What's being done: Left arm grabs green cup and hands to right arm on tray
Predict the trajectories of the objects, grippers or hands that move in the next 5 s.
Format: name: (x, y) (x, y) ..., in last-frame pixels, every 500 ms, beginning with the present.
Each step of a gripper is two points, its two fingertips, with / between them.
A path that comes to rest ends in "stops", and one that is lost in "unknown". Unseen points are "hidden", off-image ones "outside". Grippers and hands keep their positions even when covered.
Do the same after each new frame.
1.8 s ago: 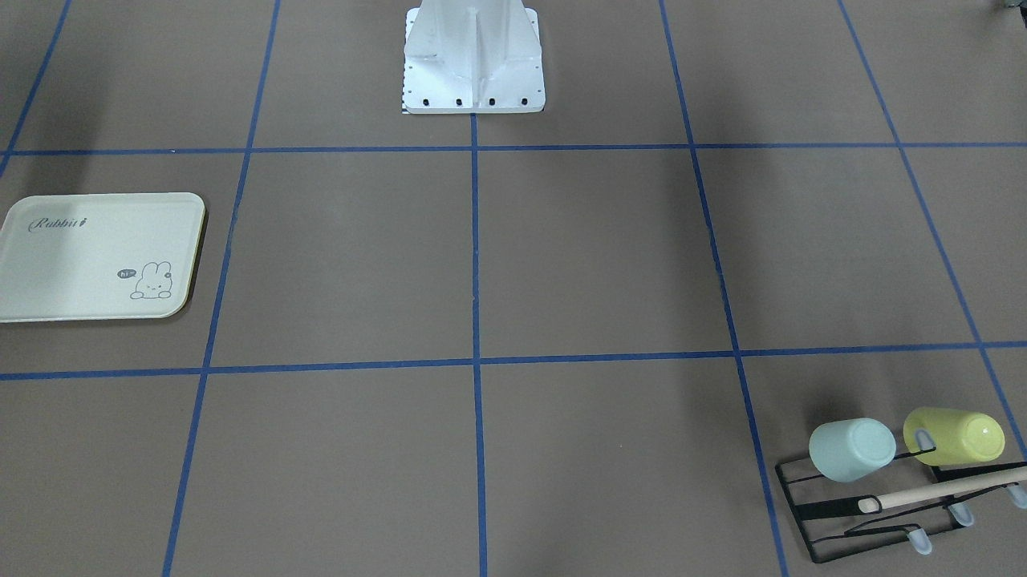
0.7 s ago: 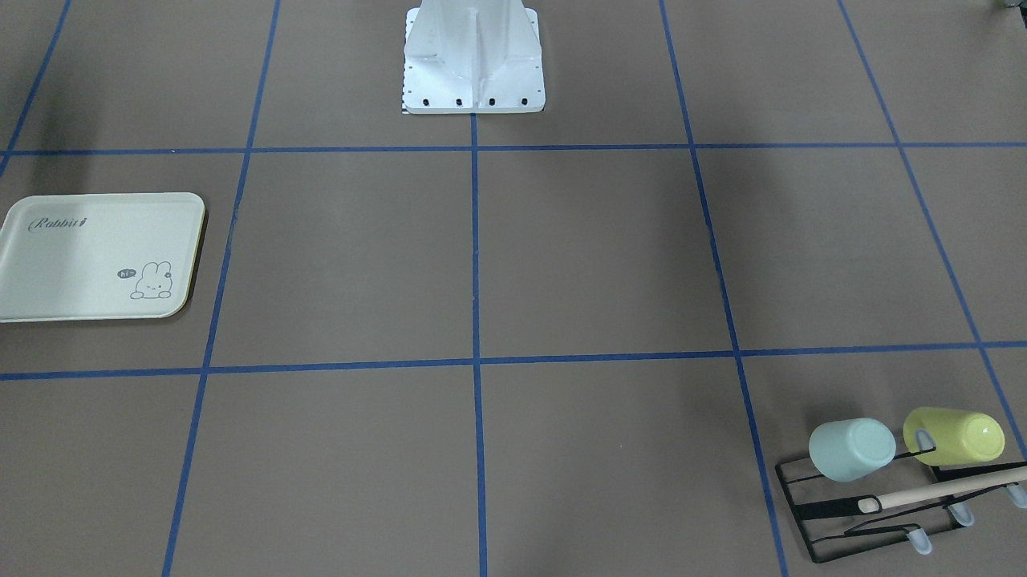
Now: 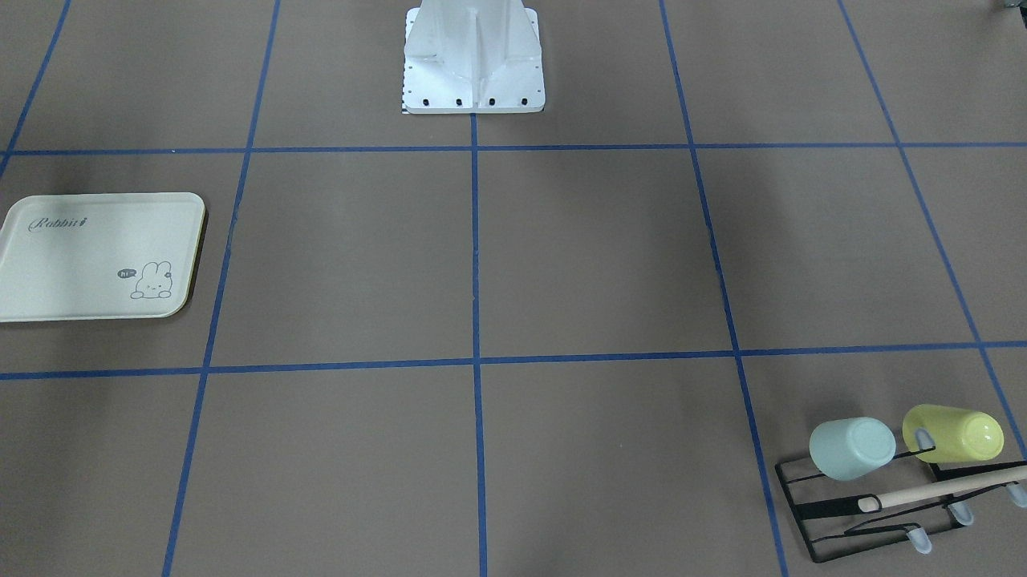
mint green cup: (852, 449) (852, 449) (852, 449) (852, 449) (852, 449) (853, 450) (856, 455) (866, 458) (886, 441) (906, 415) (818, 355)
robot's left gripper: outside (1010, 339)/(935, 320) (940, 414)/(861, 406) (899, 447)/(824, 442) (890, 450)/(816, 445) (884, 449)/(818, 445) (878, 451)/(825, 448) (896, 455)/(842, 451) (941, 447)/(885, 441) (947, 404)/(894, 402) (873, 364)/(826, 365)
robot's right gripper: outside (22, 250)/outside (41, 251)/outside (43, 252)/outside (44, 252)/outside (44, 252)/outside (44, 252)/outside (43, 252)/outside (45, 252)/outside (85, 253)/(8, 281) (157, 257)/(86, 282)

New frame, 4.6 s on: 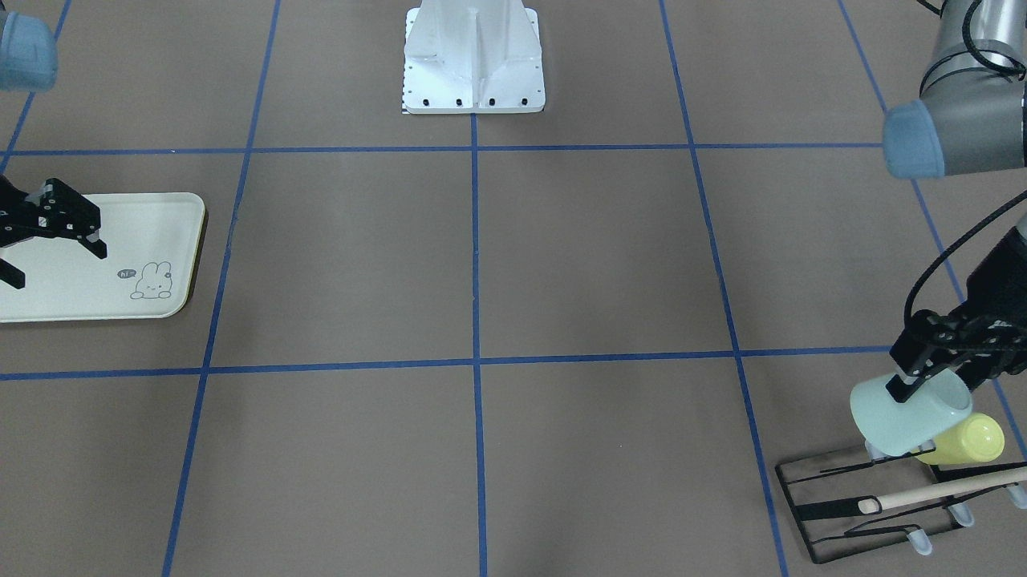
mint green cup: (910, 410) (796, 342) (682, 275) (580, 198) (512, 121) (485, 67) (471, 28) (467, 19) (464, 14) (461, 9) (460, 7)
robot's left gripper: (941, 397)/(889, 396) (848, 353)/(803, 355) (702, 265)/(663, 262) (592, 185)/(560, 166) (529, 113)/(501, 86) (504, 65)/(480, 35) (492, 23)/outside (488, 15)/outside (485, 5)/outside stops
robot's right gripper: (98, 254)/(21, 282) (169, 256)/(100, 280) (239, 221)/(186, 250) (279, 174)/(245, 212) (291, 92)/(280, 153) outside/(336, 75) outside/(376, 23) outside/(401, 4) outside/(414, 7) outside/(422, 5) outside/(426, 8)

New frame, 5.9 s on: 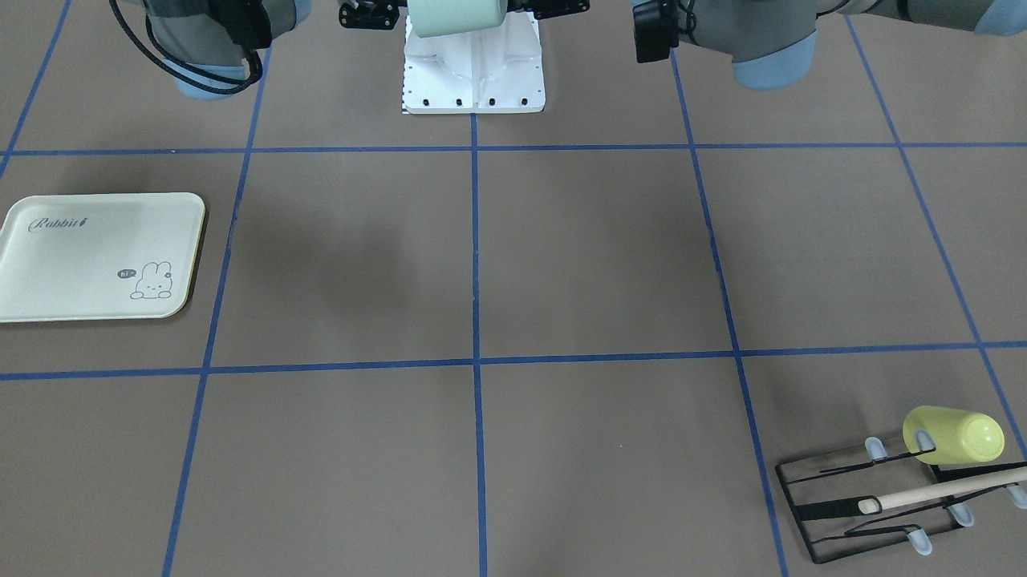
mint green cup: (457, 3) (457, 3) (457, 3) (455, 2) (451, 2) (420, 26) (356, 80) (274, 146) (193, 212) (139, 224) (87, 232)
robot's left gripper: outside outside outside (482, 1)/outside (489, 5)/outside (492, 7)/outside (501, 22)/outside (541, 94)/(507, 57) (584, 151)/(540, 122) (657, 173)/(603, 150) (801, 193)/(742, 175)
robot's right gripper: outside outside outside outside outside outside (370, 67)/(370, 70) (297, 148)/(296, 150) (210, 202)/(209, 203) (141, 230)/(139, 231) (87, 238)/(84, 239)

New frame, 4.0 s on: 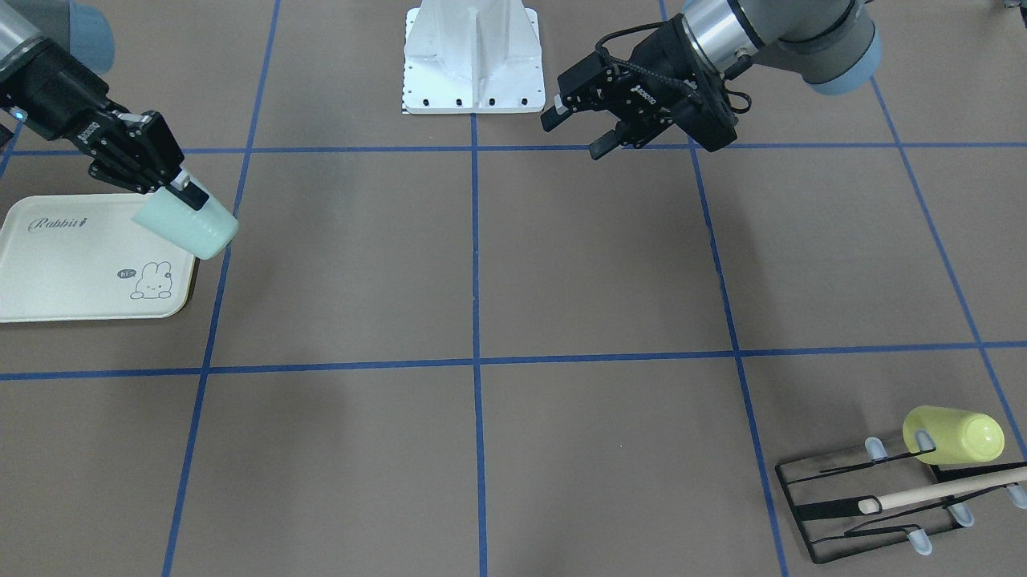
mint green cup: (186, 218) (134, 225) (82, 232) (35, 238) (52, 233) (75, 232) (88, 235) (92, 241) (95, 246) stops
robot's left gripper: (589, 153)/(543, 125) (666, 175)/(612, 153) (815, 195)/(756, 176) (939, 193)/(874, 175) outside/(957, 162) outside/(1025, 160) outside outside outside outside outside
robot's right gripper: (204, 205)/(202, 207) (135, 231)/(132, 232) (83, 238)/(80, 239) (62, 235)/(59, 235) (79, 229)/(76, 229) (106, 233)/(102, 233) (113, 233)/(110, 233) (116, 243)/(109, 243) (132, 243)/(77, 249) (54, 231)/outside outside

